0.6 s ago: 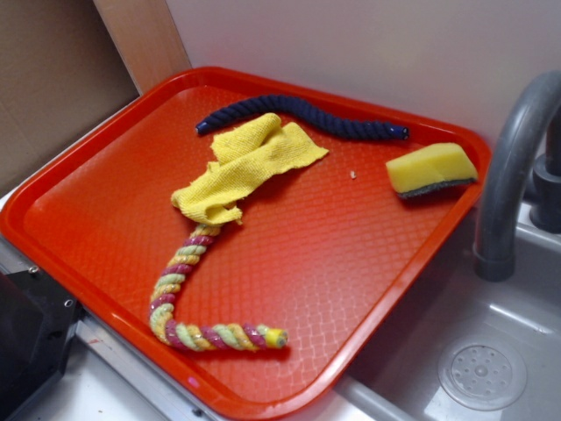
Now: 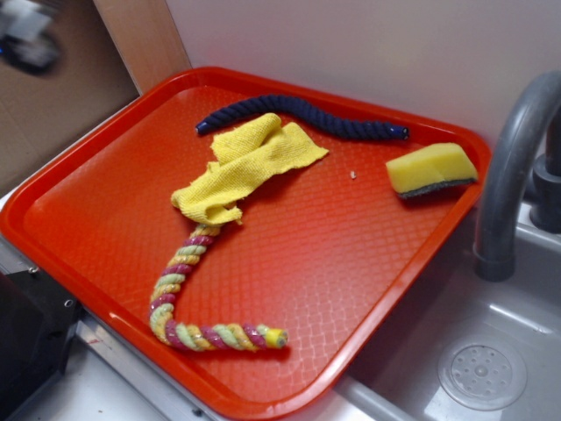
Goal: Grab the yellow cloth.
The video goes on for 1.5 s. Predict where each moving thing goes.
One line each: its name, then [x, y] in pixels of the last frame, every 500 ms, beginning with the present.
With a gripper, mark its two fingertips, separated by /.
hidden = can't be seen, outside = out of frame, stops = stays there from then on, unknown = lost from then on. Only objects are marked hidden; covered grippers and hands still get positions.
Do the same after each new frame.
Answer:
robot's right gripper: outside/[33, 57] [171, 93]/[215, 111] [223, 149]/[256, 171] [213, 148]/[229, 158]

